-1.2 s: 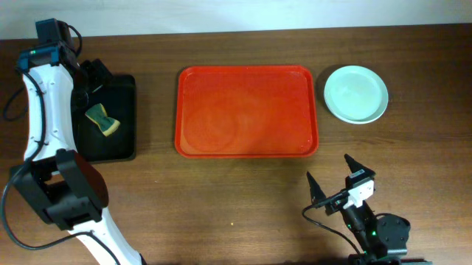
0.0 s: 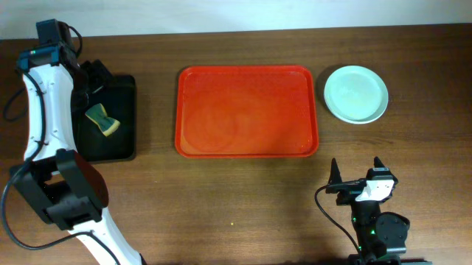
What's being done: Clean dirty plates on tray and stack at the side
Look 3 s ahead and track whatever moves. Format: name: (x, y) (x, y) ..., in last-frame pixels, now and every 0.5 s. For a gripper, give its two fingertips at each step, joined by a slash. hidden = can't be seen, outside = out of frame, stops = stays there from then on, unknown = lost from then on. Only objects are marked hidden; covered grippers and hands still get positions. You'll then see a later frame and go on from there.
robot's left gripper: (78, 106)/(108, 84) (82, 104)/(123, 96) (129, 156)/(171, 165) (125, 166)/(165, 168) (127, 167)/(167, 168) (119, 169)/(159, 167) (119, 169)/(159, 167)

